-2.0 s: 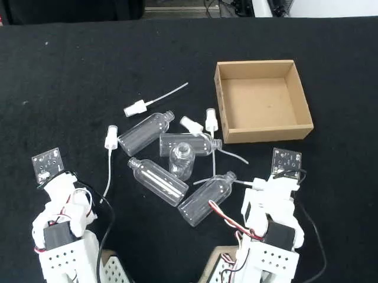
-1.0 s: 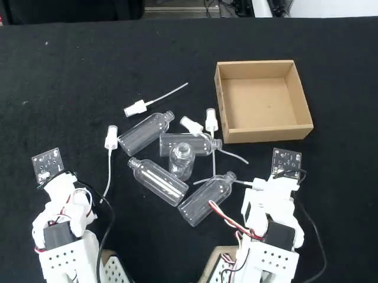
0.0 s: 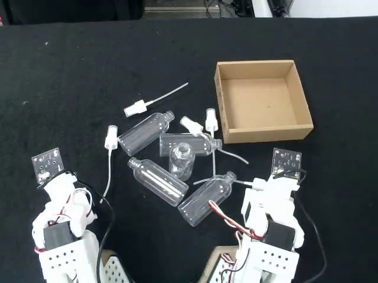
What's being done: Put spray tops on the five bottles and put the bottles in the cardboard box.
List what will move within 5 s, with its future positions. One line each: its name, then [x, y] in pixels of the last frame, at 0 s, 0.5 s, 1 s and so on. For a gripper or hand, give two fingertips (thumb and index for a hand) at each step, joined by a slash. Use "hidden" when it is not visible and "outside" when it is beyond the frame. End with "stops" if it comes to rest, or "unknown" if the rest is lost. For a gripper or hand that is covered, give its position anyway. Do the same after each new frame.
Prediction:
right gripper: [273, 175]/[280, 175] [275, 161]/[282, 161] [269, 134]/[277, 133] [247, 120]/[257, 116] [205, 134]/[221, 124] [168, 154]/[203, 129] [166, 156]/[207, 130] [164, 159]/[203, 134] [161, 158]/[200, 134] [164, 153]/[202, 130] [157, 139]/[192, 120]

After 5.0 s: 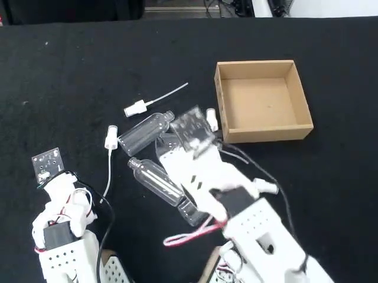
clear plastic bottle: hidden [181, 162] [181, 162] [180, 162] [184, 156] [202, 147] [220, 139] [209, 133] [190, 136] [190, 136] [191, 143]
clear plastic bottle: [189, 144] [189, 144] [189, 144] [189, 144] [190, 143] [190, 144] [190, 146] [190, 149] [191, 156] stops
left gripper: [59, 177]/[66, 175] [59, 177]/[66, 175] [59, 177]/[66, 175] [59, 177]/[66, 175] [59, 177]/[66, 175] [59, 177]/[66, 175] [59, 177]/[66, 175] [59, 175]/[66, 173] [60, 167]/[68, 166] [47, 125]/[76, 123] [80, 123]/[105, 127]
right gripper: [157, 139]/[192, 120] [162, 147]/[196, 128] [163, 157]/[196, 138] [162, 157]/[193, 141] [171, 150]/[193, 139] [188, 141]/[211, 131] [205, 133]/[228, 124] [195, 131]/[218, 119] [175, 137]/[198, 123] [175, 137]/[198, 123] [177, 142]/[200, 128]

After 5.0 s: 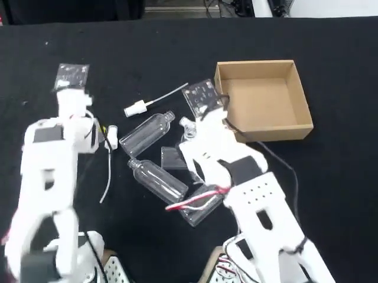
clear plastic bottle: [191, 143] [194, 144] [194, 144] [191, 146] [189, 149] [187, 153] [180, 156] [189, 150] [184, 148] [186, 147] [194, 141]
white spray top with tube: [110, 155] [110, 155] [103, 154] [96, 144] [119, 104] [151, 57] [167, 75] [189, 84] [162, 84] [170, 86] [180, 97]
clear plastic bottle: [146, 134] [149, 134] [153, 136] [154, 137] [154, 137] [154, 137] [154, 137] hidden [154, 137] [154, 137] hidden
left gripper: [80, 123]/[105, 127] [96, 133]/[123, 136] [105, 134]/[119, 137] [101, 123]/[113, 125] [118, 79]/[137, 82] [142, 28]/[169, 32] [159, 47]/[187, 54] [180, 64]/[206, 68] [147, 66]/[177, 69] [157, 69]/[185, 71] [169, 79]/[194, 84]
right gripper: [177, 142]/[200, 128] [179, 140]/[202, 127] [179, 140]/[202, 127] [175, 142]/[199, 128] [170, 144]/[194, 130] [165, 147]/[190, 131] [163, 152]/[188, 137] [167, 143]/[190, 129] [164, 141]/[186, 126] [166, 140]/[189, 125] [175, 134]/[198, 120]

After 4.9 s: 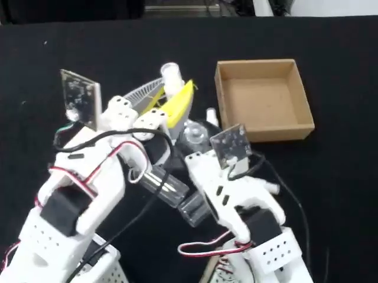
clear plastic bottle: [194, 141] [194, 141] [194, 141] [194, 141] [194, 141] [194, 141] [213, 132] [233, 123] [241, 78] [237, 78] [234, 77]
white spray top with tube: [178, 94] [189, 108] [196, 134] [197, 134] [197, 134] [195, 128] [216, 118] [237, 109] [247, 61] [241, 61] [237, 61]
left gripper: [167, 77]/[192, 80] [180, 89]/[203, 98] [157, 78]/[193, 83] [150, 86]/[185, 96] [152, 115]/[185, 134] [178, 115]/[206, 131] [139, 116]/[167, 123] [100, 118]/[128, 115] [100, 137]/[128, 134] stops
right gripper: [175, 134]/[198, 120] [175, 134]/[198, 120] [175, 134]/[198, 120] [175, 134]/[198, 120] [175, 134]/[198, 120] [177, 134]/[200, 120] [195, 122]/[222, 113] [214, 109]/[244, 105] [228, 67]/[255, 64] [224, 66]/[250, 63] [221, 64]/[247, 62]

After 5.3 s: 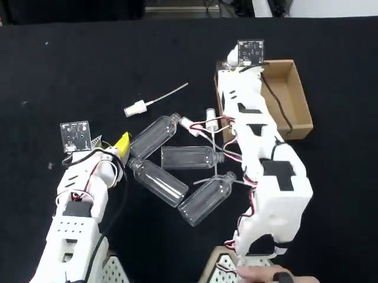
left gripper: [101, 136]/[128, 133] [101, 136]/[128, 133] [101, 136]/[128, 133] [101, 136]/[128, 133] [102, 138]/[128, 134] [102, 138]/[128, 134] [102, 138]/[128, 134] [100, 138]/[125, 134] [95, 138]/[120, 133] [90, 139]/[115, 133] [87, 139]/[112, 132]
right gripper: [220, 62]/[245, 61] [219, 62]/[246, 60] [219, 62]/[246, 60] [217, 63]/[249, 61] [214, 69]/[251, 63] [214, 70]/[251, 64] [215, 70]/[252, 64] [208, 78]/[244, 71] [187, 98]/[220, 87] [166, 119]/[197, 103] [154, 125]/[181, 122]
human hand: [241, 282]/[237, 270] [239, 282]/[234, 274] [236, 282]/[231, 278] [231, 282]/[224, 278] [233, 282]/[226, 281] [238, 282]/[231, 282] [243, 282]/[237, 281] outside outside outside outside

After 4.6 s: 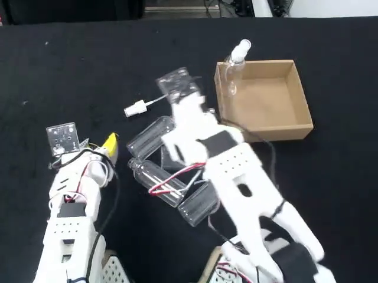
clear plastic bottle: [154, 137] [154, 137] [152, 138] [150, 141] [171, 142] [208, 141] [246, 145] [288, 171] [329, 197] [346, 205] [354, 211]
clear plastic bottle: [191, 157] [191, 157] [191, 159] [191, 163] stops
clear plastic bottle: [159, 182] [159, 182] [158, 183] [157, 188] stops
right gripper: [162, 123]/[193, 106] [152, 125]/[179, 126] [145, 128]/[168, 140] [142, 130]/[164, 144] [161, 131]/[183, 141] [196, 131]/[219, 134] [232, 136]/[256, 134] [275, 160]/[298, 162] [317, 184]/[340, 191] [334, 191]/[356, 198] [342, 197]/[364, 205]

